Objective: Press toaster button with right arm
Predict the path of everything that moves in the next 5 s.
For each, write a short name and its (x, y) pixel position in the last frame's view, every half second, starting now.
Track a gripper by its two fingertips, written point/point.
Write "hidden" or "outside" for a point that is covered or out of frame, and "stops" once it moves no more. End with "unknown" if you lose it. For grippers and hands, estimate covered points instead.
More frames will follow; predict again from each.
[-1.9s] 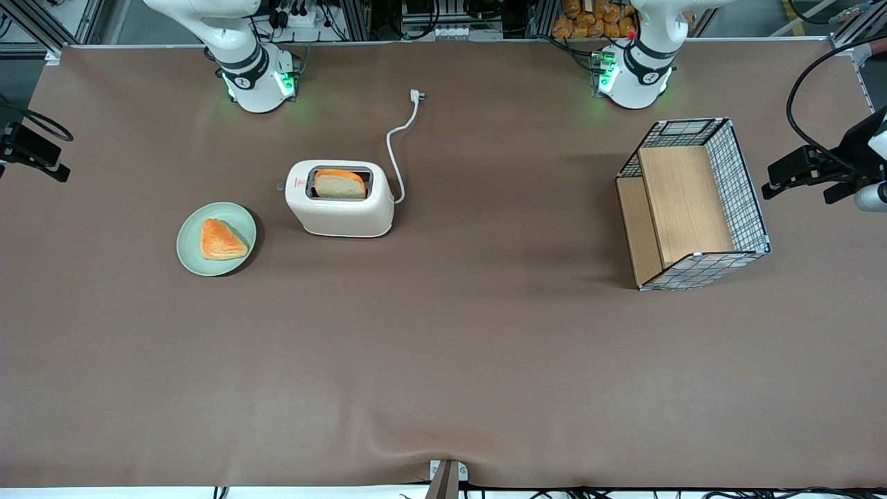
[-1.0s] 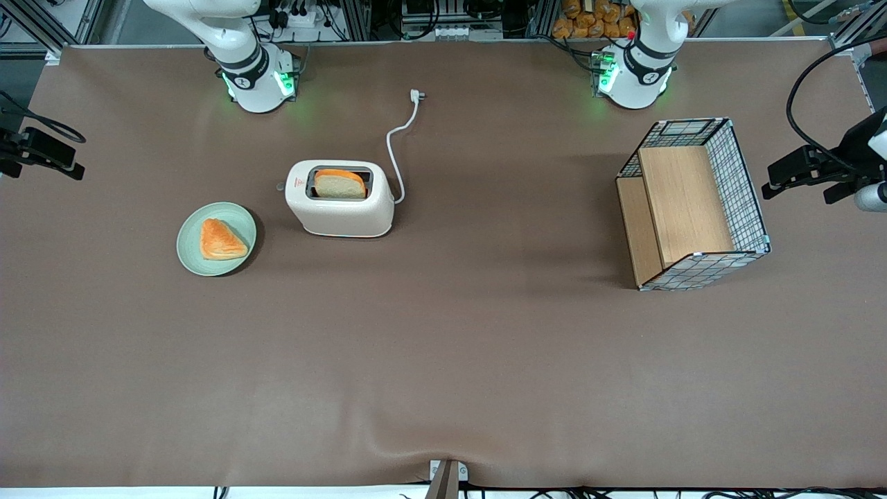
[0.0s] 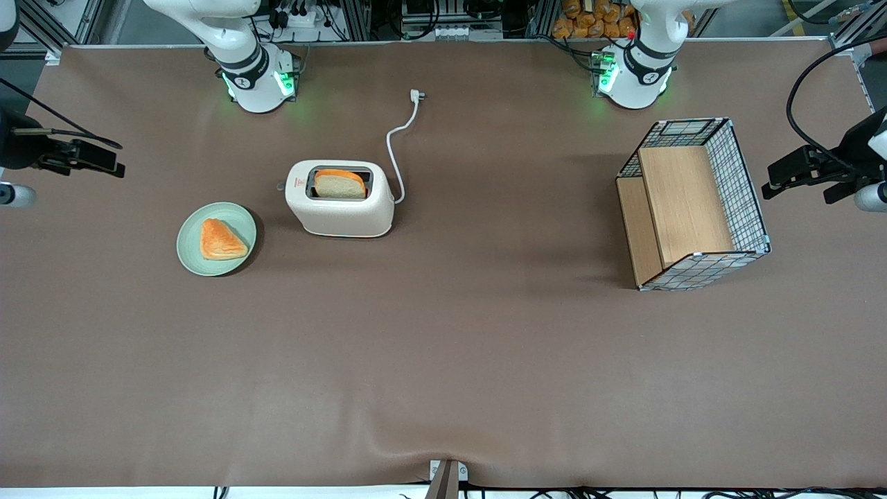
gripper: (72, 170)/(122, 172) (120, 164)/(156, 165) (191, 167)/(193, 167) (224, 175)/(224, 175) (257, 179)/(257, 179) (265, 183)/(265, 183) (274, 183)/(274, 183) (279, 185)/(279, 185) (282, 190)/(283, 190) stops

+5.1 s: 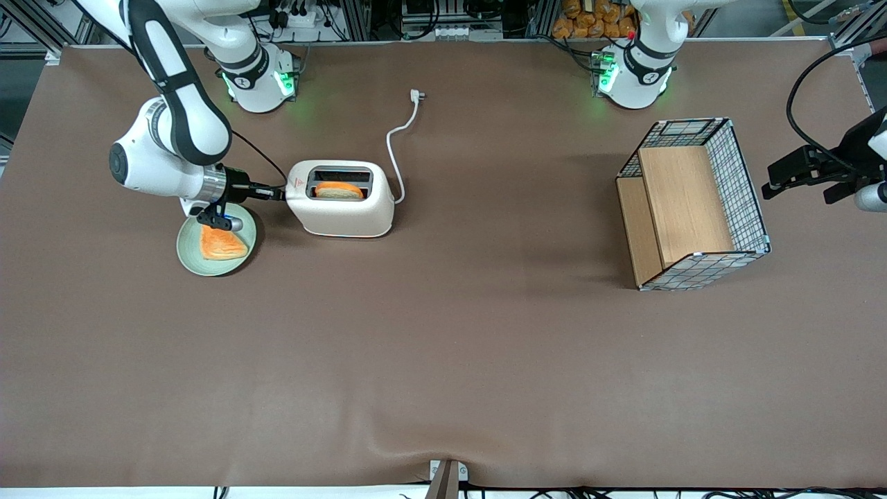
gripper: (286, 196)/(287, 196) (287, 196)/(287, 196) (287, 196)/(287, 196) (285, 194)/(285, 194) (264, 194)/(264, 194) (173, 186)/(191, 185) (44, 178)/(93, 176) outside/(42, 155) outside/(15, 127) outside/(31, 132) outside/(45, 133)

